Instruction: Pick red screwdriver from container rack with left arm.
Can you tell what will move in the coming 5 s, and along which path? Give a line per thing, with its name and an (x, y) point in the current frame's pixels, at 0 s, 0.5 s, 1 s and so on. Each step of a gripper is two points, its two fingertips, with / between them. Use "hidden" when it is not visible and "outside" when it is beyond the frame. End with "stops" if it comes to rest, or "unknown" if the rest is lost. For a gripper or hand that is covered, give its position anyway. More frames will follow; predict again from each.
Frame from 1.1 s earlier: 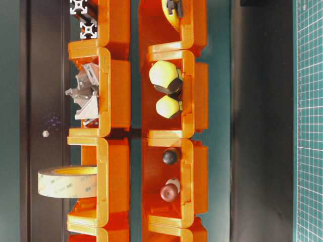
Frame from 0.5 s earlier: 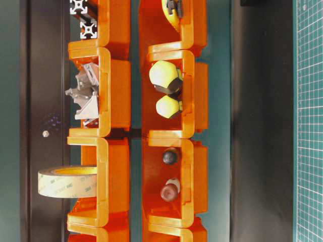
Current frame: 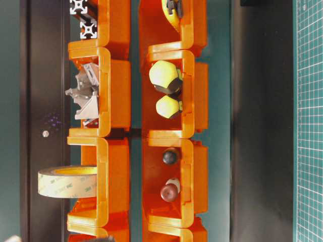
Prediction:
red and white screwdriver: (172, 188) (172, 188) (172, 188) (172, 188) (172, 188) (172, 188) (171, 186) (166, 184) (128, 180) (58, 167) (94, 128)
black two-finger gripper: (111, 236)/(114, 239) (130, 199)/(133, 204) (156, 184)/(158, 188) (151, 183)/(163, 186) (146, 184)/(196, 190) (159, 190)/(205, 196) (163, 187)/(193, 191) (165, 183)/(173, 186) (143, 179)/(152, 184) outside (49, 124)/(66, 142)

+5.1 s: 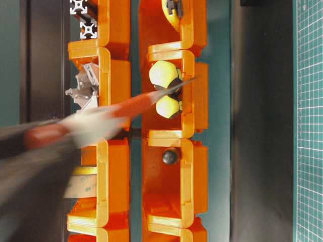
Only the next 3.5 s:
red and white screwdriver: (100, 121) (190, 115) (265, 113) hidden (320, 159) stops
black two-finger gripper: (49, 124)/(66, 142) (148, 120)/(169, 134) (231, 120)/(256, 130) (233, 124)/(294, 140) (155, 156)/(187, 164) outside outside outside

